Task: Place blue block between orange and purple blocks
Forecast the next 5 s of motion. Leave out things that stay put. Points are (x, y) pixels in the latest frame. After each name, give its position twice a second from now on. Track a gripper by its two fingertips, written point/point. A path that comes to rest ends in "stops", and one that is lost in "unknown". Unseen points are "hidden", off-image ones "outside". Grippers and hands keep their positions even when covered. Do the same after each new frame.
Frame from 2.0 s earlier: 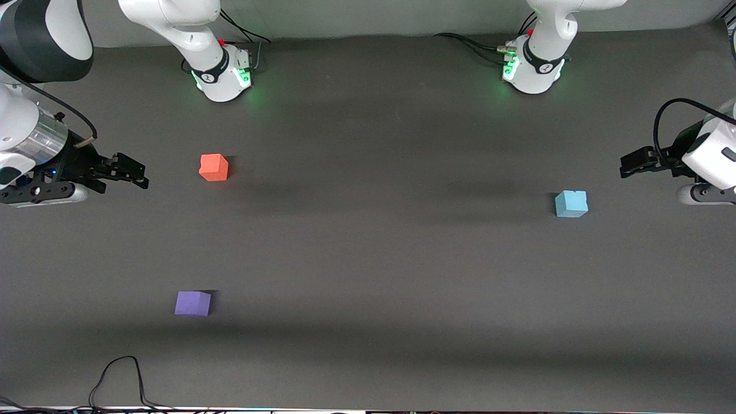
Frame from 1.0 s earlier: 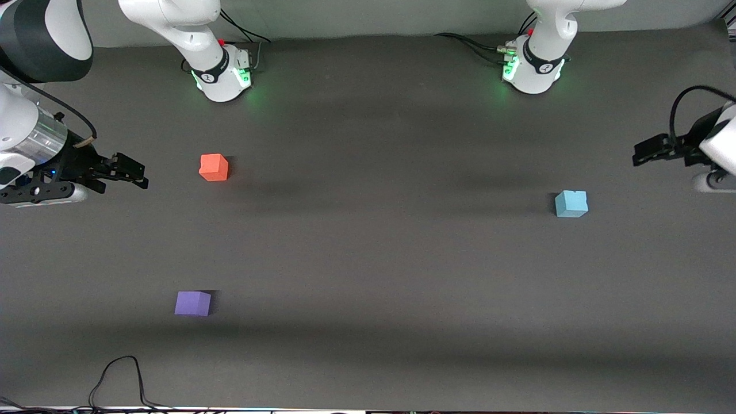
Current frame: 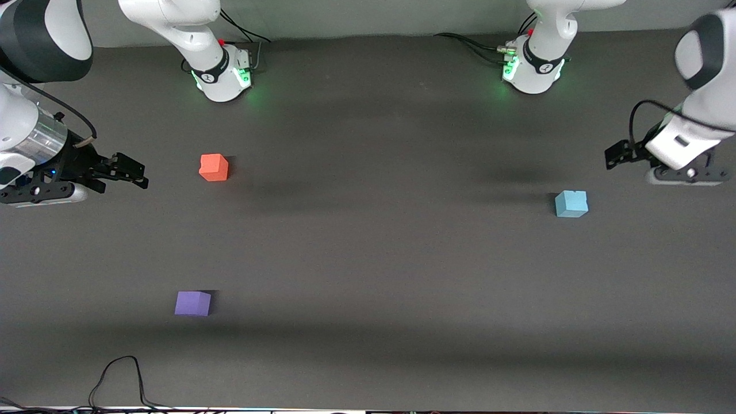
light blue block: (572, 204) (572, 204) (572, 204) (572, 204) (573, 205) (590, 201) hidden hidden hidden hidden (361, 199)
robot's left gripper: (610, 165)/(651, 165) (586, 190)/(621, 192) (565, 206)/(597, 208) (560, 208)/(590, 210) (566, 210)/(585, 211) (583, 208)/(604, 209) (475, 211)/(497, 208) (364, 207)/(383, 204) (351, 204)/(369, 202) (348, 210)/(379, 206) (441, 230)/(479, 225)
robot's right gripper: (107, 189)/(146, 185) (106, 189)/(145, 185) (101, 190)/(140, 186) (101, 190)/(140, 186) (101, 190)/(140, 186) (101, 190)/(140, 186) (101, 190)/(140, 186) (102, 190)/(141, 186) (102, 190)/(141, 185) (105, 189)/(144, 185) (201, 174)/(240, 166)

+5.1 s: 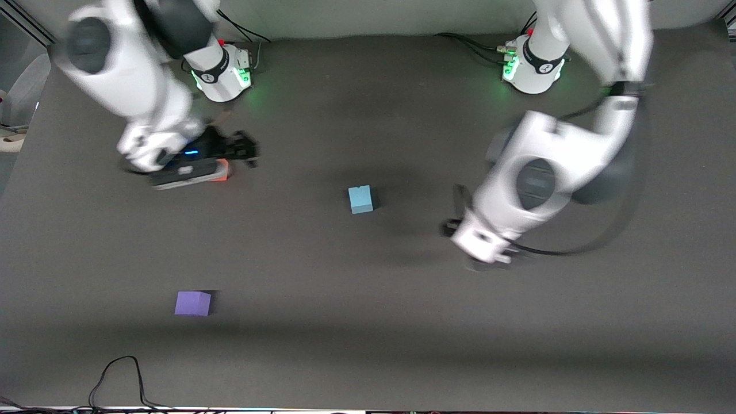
light blue block: (361, 199) (361, 199) (361, 199) (361, 199) (361, 199) (361, 199) hidden (231, 216) (189, 222) (207, 228) (209, 231)
robot's left gripper: (461, 234)/(500, 229) (594, 220)/(636, 219) (623, 186)/(668, 186) (619, 175)/(665, 175) (623, 171)/(670, 171) (619, 171)/(667, 172) stops
robot's right gripper: (219, 172)/(258, 164) (323, 184)/(357, 175) (345, 198)/(375, 190) (340, 202)/(369, 195) (341, 204)/(369, 198) (347, 204)/(365, 201) (317, 211)/(336, 209) (207, 218)/(229, 217) (178, 227)/(198, 225) (198, 233)/(216, 231) (200, 234)/(218, 232)

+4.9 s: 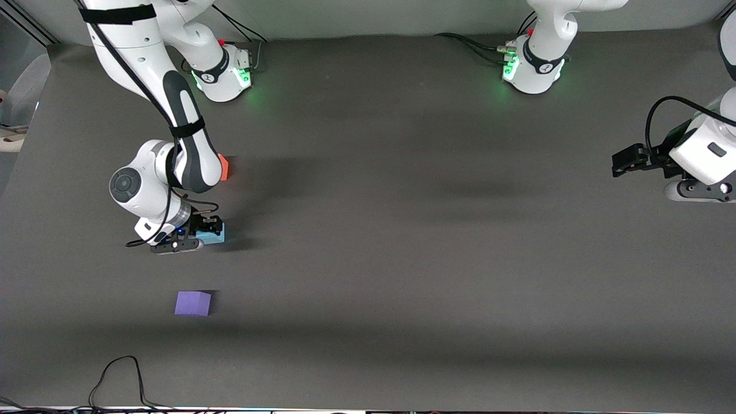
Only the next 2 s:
robot's right gripper: (201, 234)/(218, 232) (191, 238)/(220, 234) (158, 234)/(188, 228) (105, 211)/(142, 201) (123, 201)/(163, 193)

